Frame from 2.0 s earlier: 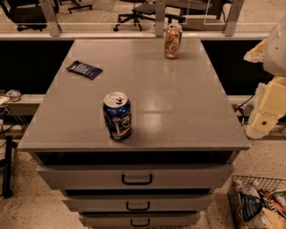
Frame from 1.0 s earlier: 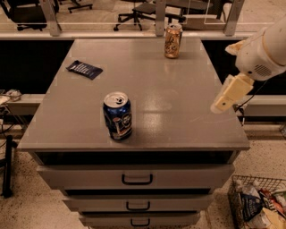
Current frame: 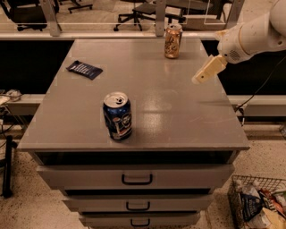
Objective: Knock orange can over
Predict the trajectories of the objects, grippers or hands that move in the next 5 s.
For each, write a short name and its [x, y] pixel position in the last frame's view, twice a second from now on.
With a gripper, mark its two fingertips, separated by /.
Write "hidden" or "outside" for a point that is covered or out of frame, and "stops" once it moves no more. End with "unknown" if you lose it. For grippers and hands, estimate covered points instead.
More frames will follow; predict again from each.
orange can: [173, 41] [173, 41] [173, 41] [173, 41] [173, 41] [173, 41] [174, 40] [175, 37] [177, 30] [180, 23] [179, 26]
robot gripper: [195, 81]/[216, 34] [188, 71]/[214, 29] [180, 60]/[208, 23] [170, 55]/[201, 24] [163, 52]/[194, 27] [160, 48]/[185, 31] [163, 44]/[177, 33] [165, 40]/[173, 33] [167, 35]/[174, 26] [171, 30]/[177, 20] [171, 34]/[177, 24]

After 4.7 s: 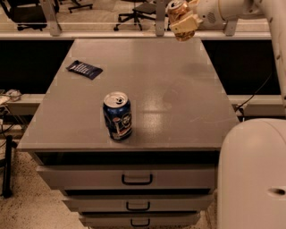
orange can: [181, 20] [178, 29] [176, 38] [172, 46] [168, 54] [166, 63] [164, 72] [164, 80] [163, 87] [160, 87] [160, 87]
robot gripper: [172, 28]/[178, 18] [170, 37]/[176, 27] [168, 47]/[173, 36] [166, 56]/[170, 45] [164, 64]/[166, 52] [163, 74]/[164, 62] [162, 84]/[162, 71] [162, 92]/[161, 79] [161, 99]/[159, 85] [168, 103]/[152, 73] [174, 98]/[158, 57]

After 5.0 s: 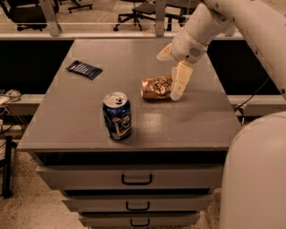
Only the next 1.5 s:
robot gripper: [174, 98]/[158, 57] [193, 81]/[182, 54] [211, 64]/[206, 50] [223, 52]/[222, 47]

